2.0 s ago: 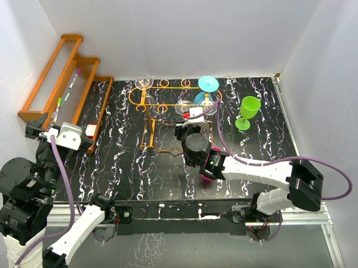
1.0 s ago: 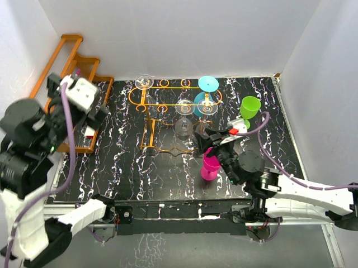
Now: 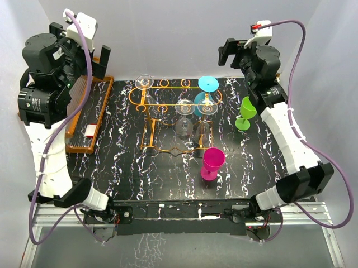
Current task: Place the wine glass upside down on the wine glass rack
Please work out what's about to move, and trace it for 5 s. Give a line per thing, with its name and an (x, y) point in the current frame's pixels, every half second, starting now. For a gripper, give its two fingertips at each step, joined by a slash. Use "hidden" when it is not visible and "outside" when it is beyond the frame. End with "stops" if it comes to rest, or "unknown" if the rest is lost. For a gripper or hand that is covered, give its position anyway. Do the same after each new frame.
green wine glass: (248, 112) (248, 112) (248, 112) (248, 112) (247, 113) (261, 82) (261, 37) (259, 28) (214, 36) (187, 46) (189, 43)
robot's left gripper: (74, 43)/(105, 56) (94, 57)/(119, 70) (81, 54)/(109, 64) (80, 54)/(109, 65) (81, 56)/(109, 66) (83, 55)/(111, 66) (119, 42)/(138, 53) (140, 29)/(148, 41) (153, 32)/(159, 43) (152, 30)/(159, 42) (156, 29)/(162, 36)
robot's right gripper: (219, 47)/(242, 46) (247, 75)/(253, 76) (240, 94)/(247, 96) (239, 100)/(246, 102) (239, 106)/(243, 106) (248, 93)/(249, 93) (261, 37)/(262, 37) (264, 38)/(265, 38) (223, 51)/(224, 50) (193, 60)/(193, 60) (194, 58)/(195, 58)

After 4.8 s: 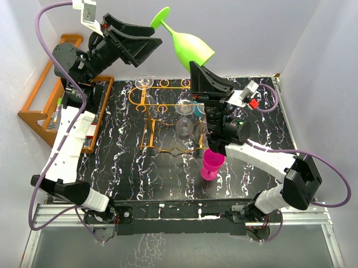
green wine glass: (188, 45) (191, 40) (189, 38) (187, 36) (185, 34) (184, 33) (182, 32) (180, 32) (179, 31) (178, 31) (175, 30)
robot's left gripper: (154, 28)/(160, 38) (160, 23)/(166, 29) (174, 19)/(177, 23) (173, 12)/(176, 16) (175, 6)/(176, 7) (175, 5)/(176, 6) (173, 2)/(174, 3) outside outside/(173, 1) outside/(173, 2) outside
robot's right gripper: (193, 60)/(194, 60) (193, 58)/(194, 57) (190, 58)/(192, 57) (184, 58)/(185, 57) (180, 58)/(181, 57) (177, 60)/(178, 58) (172, 60)/(174, 56) (168, 65)/(173, 54) (153, 75)/(167, 47) (149, 73)/(165, 47) (146, 78)/(163, 53)

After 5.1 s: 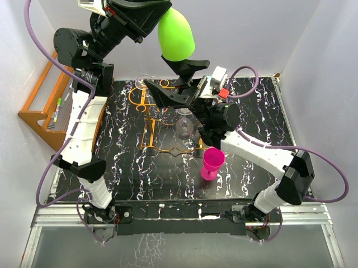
green wine glass: (175, 30) (175, 30) (159, 35) (136, 104) (148, 129) (141, 133) (141, 132) (140, 128) (139, 124) stops
robot's left gripper: outside outside/(171, 0) (159, 13)/(161, 16) (142, 92)/(144, 95) (153, 121)/(155, 123) (144, 122)/(146, 124) (142, 122)/(144, 124) (142, 116)/(144, 118) (141, 112)/(142, 114) (140, 110)/(142, 112) (139, 109)/(142, 111)
robot's right gripper: (145, 79)/(162, 55) (145, 82)/(161, 58) (162, 99)/(179, 72) (195, 96)/(218, 69) (194, 86)/(217, 67) (199, 82)/(224, 66) (194, 82)/(219, 67) (194, 85)/(219, 69) (195, 85)/(219, 70) stops

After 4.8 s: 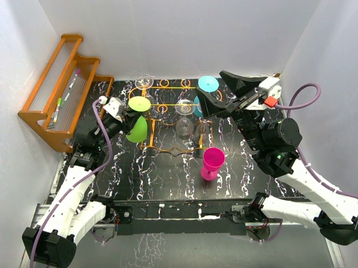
pink wine glass: (212, 163) (212, 163) (212, 163) (212, 163) (212, 163) (212, 163) (213, 164) (206, 162) (187, 124) (195, 69) (209, 45)
robot's left gripper: (140, 110)/(142, 111) (135, 107)/(142, 112) (132, 114)/(143, 123) (123, 120)/(139, 133) (115, 121)/(135, 137) (112, 122)/(132, 138) (112, 122)/(132, 138) (114, 118)/(134, 141) (121, 91)/(132, 120) (96, 66)/(107, 94) (141, 35)/(143, 38)
robot's right gripper: (196, 87)/(220, 71) (195, 93)/(218, 78) (187, 132)/(201, 108) (189, 171)/(200, 155) (195, 166)/(209, 157) (199, 164)/(209, 158) (203, 167)/(207, 164) (205, 161)/(206, 160) (199, 141)/(199, 140) (207, 74)/(208, 73) (217, 67)/(217, 66)

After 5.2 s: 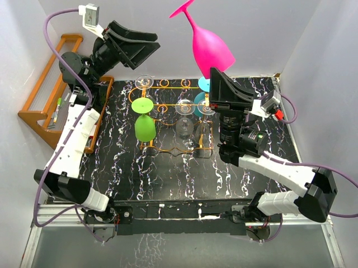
pink wine glass: (208, 45) (207, 44) (202, 46) (202, 45) (201, 43) (198, 43) (196, 44) (199, 47) (191, 43) (177, 62) (164, 104)
robot's left gripper: (156, 35)/(158, 42) (173, 31)/(175, 38) (185, 25)/(185, 35) (193, 26)/(193, 35) (194, 23)/(194, 24) (193, 23)/(193, 24) (191, 22)/(192, 23) (193, 28)/(193, 30) (184, 22)/(184, 24) (175, 42)/(175, 45) (165, 96)/(166, 98)
robot's right gripper: (214, 66)/(214, 65) (210, 66)/(211, 65) (205, 67)/(206, 67) (203, 69)/(204, 68) (200, 69)/(201, 68) (194, 71)/(195, 70) (187, 71)/(188, 70) (195, 74)/(200, 67) (191, 82)/(196, 74) (191, 107)/(200, 92) (195, 133)/(203, 116)

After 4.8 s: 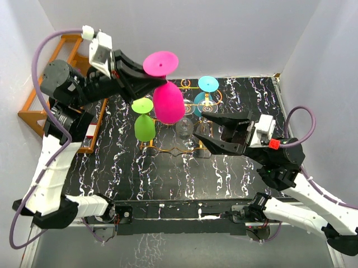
pink wine glass: (166, 89) (159, 133) (154, 136) (159, 132) (162, 127) (160, 125) (161, 125) (161, 125) (162, 125) (163, 124) (165, 123)
robot's left gripper: (166, 76)/(166, 78) (162, 122)/(163, 123) (156, 126)/(158, 128) (162, 120)/(163, 121) (163, 117)/(165, 118) (161, 115)/(163, 116) (162, 115)/(164, 116) (162, 115)/(164, 116) (162, 116)/(164, 118) stops
robot's right gripper: (194, 131)/(201, 113) (199, 131)/(207, 113) (190, 126)/(199, 111) (192, 127)/(201, 111) (188, 129)/(196, 113) (184, 132)/(191, 116) (186, 134)/(192, 118) (190, 134)/(196, 118) stops

